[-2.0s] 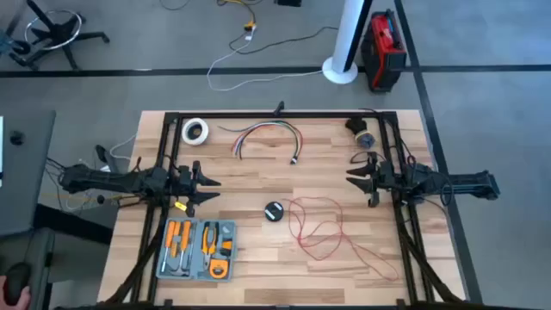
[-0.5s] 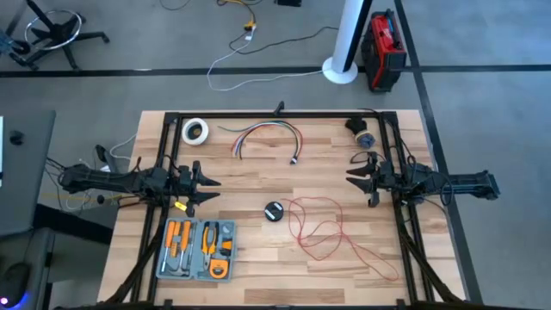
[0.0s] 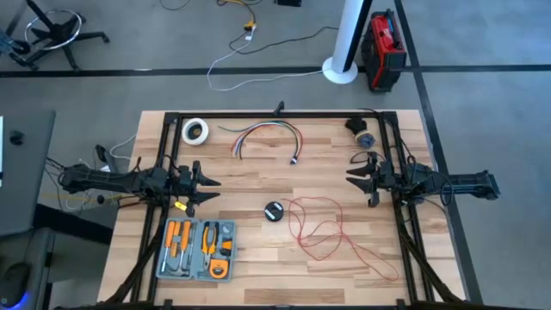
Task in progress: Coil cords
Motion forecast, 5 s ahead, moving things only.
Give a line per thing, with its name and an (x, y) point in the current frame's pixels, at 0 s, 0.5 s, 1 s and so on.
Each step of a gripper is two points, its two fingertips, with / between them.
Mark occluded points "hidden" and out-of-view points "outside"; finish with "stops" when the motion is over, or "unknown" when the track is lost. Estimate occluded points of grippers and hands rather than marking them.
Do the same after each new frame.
black wire spool: (274, 211) (274, 211) (274, 211) (274, 211) (274, 211) (274, 211) (274, 211) (275, 211) (276, 210) (271, 205) (266, 195)
left gripper: (221, 183)/(220, 194) (221, 182)/(220, 192) (208, 152)/(214, 158) (207, 149)/(212, 157) (205, 147)/(211, 155) (205, 146)/(212, 153) (206, 147)/(212, 154) (207, 148)/(213, 155) stops
right gripper: (346, 171)/(346, 178) (346, 168)/(346, 175) (347, 158)/(346, 164) (322, 163)/(321, 171) (297, 168)/(297, 178) (281, 183)/(283, 194) (273, 198)/(277, 208) (273, 202)/(279, 213) (274, 202)/(279, 212) (269, 197)/(274, 206) (266, 186)/(269, 195)

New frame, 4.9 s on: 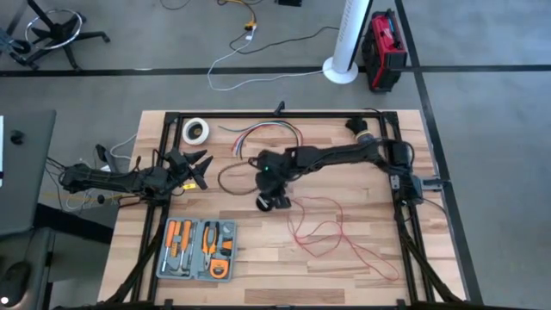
black wire spool: (265, 201) (267, 179) (272, 172) (277, 170) (277, 168) (279, 165) stops
left gripper: (208, 150)/(214, 156) (212, 155)/(216, 162) (224, 159)/(228, 167) (248, 165)/(251, 174) (274, 171)/(275, 181) (280, 176)/(280, 181) (281, 178)/(281, 181) (283, 176)/(284, 183) (286, 175)/(287, 185) (285, 183)/(285, 186) (287, 190)/(287, 191)
right gripper: (265, 193)/(269, 201) (269, 168)/(270, 176) (275, 160)/(276, 169) (281, 159)/(281, 168) (281, 157)/(281, 166) (283, 154)/(282, 162) stops

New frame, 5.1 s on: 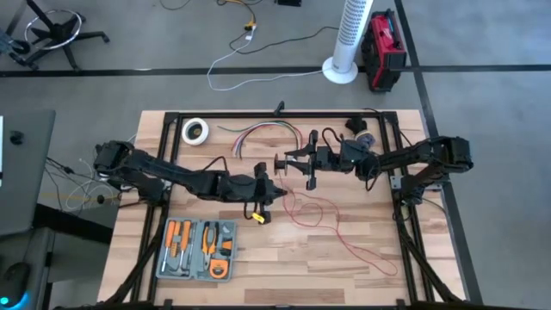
black wire spool: (281, 164) (280, 166) (279, 167) (283, 169) (289, 175) (301, 192) (309, 201) (312, 200) (318, 205) (313, 202) (310, 194)
thin red wire: (327, 224) (320, 221) (315, 219) (315, 219) (316, 220) (317, 219) (318, 219) (319, 219) (320, 221) (321, 224) (322, 229)
left gripper: (288, 191)/(288, 193) (284, 181)/(284, 182) (280, 173)/(280, 174) (275, 175)/(275, 177) (273, 178)/(273, 180) (286, 168)/(286, 170) (294, 162)/(295, 164) (295, 163)/(296, 164) (301, 173)/(301, 175) (307, 185)/(307, 187) (304, 203)/(304, 205)
right gripper: (284, 153)/(284, 162) (283, 159)/(283, 166) (283, 164)/(283, 170) (285, 168)/(285, 173) (290, 179)/(290, 182) (302, 195)/(304, 199) (310, 205)/(313, 209) (312, 205)/(315, 209) (315, 208)/(319, 213) (311, 206)/(314, 211) (307, 198)/(311, 203)

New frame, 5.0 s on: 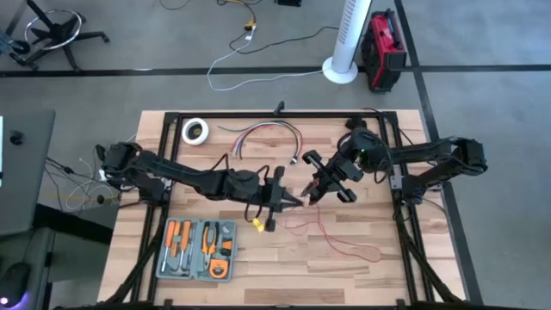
black wire spool: (310, 194) (309, 193) (310, 195) (311, 200) (313, 204) (313, 207) (313, 205) (314, 201) (314, 199) (315, 189) (315, 179)
left gripper: (304, 203)/(304, 205) (301, 202)/(301, 204) (301, 196)/(301, 198) (303, 188)/(303, 189) (305, 179)/(305, 181) (309, 181)/(309, 182) (309, 185)/(309, 187) (308, 192)/(308, 194) (307, 198)/(307, 200) (302, 202)/(302, 204) (297, 207)/(296, 208)
right gripper: (307, 198)/(311, 203) (309, 197)/(313, 202) (310, 199)/(314, 204) (310, 203)/(314, 207) (311, 207)/(314, 211) (312, 209)/(315, 214) (311, 208)/(315, 212) (311, 204)/(314, 209) (312, 201)/(315, 207) (311, 192)/(315, 198) (311, 183)/(314, 189)

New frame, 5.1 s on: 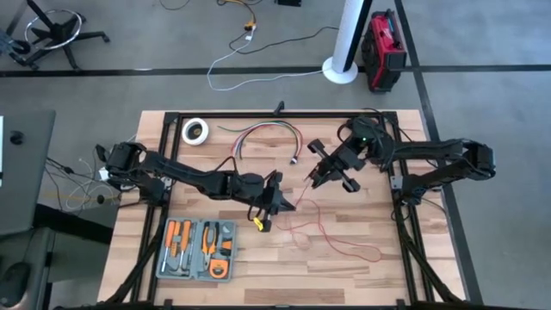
black wire spool: (315, 177) (314, 183) (312, 189) (310, 202) (310, 209) (312, 210) (314, 205) (316, 197) (329, 186) (331, 176) (323, 185)
left gripper: (296, 208)/(295, 209) (293, 203)/(292, 204) (291, 196)/(291, 198) (298, 184)/(297, 186) (305, 185)/(305, 186) (306, 191)/(306, 193) (298, 201)/(297, 203) (300, 199)/(299, 201) (298, 207)/(297, 208) (300, 218)/(299, 220) (299, 206)/(298, 208)
right gripper: (311, 182)/(314, 187) (310, 187)/(313, 192) (309, 194)/(312, 198) (307, 205)/(310, 209) (308, 211)/(311, 216) (310, 212)/(314, 217) (313, 208)/(316, 213) (313, 201)/(317, 206) (326, 190)/(330, 195) (327, 181)/(331, 186) (319, 190)/(323, 195)

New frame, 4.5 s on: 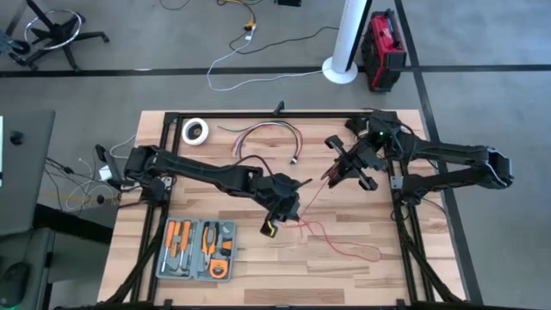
black wire spool: (331, 176) (323, 185) (314, 195) (311, 203) (314, 210) (314, 209) (312, 206) (310, 205) (310, 201) (314, 197) (319, 196)
left gripper: (300, 218)/(299, 220) (299, 206)/(298, 208) (298, 195)/(297, 196) (302, 188)/(301, 189) (313, 188)/(312, 189) (314, 190)/(313, 192) (315, 194)/(314, 196) (315, 197)/(314, 199) (314, 198)/(313, 200) (311, 198)/(310, 200) (307, 200)/(306, 202)
right gripper: (327, 181)/(331, 186) (319, 190)/(323, 195) (311, 199)/(315, 203) (308, 206)/(312, 211) (312, 212)/(316, 217) (312, 212)/(316, 216) (310, 209)/(314, 213) (309, 208)/(312, 212) (308, 203)/(311, 208) (311, 200)/(314, 204) (316, 199)/(320, 204)

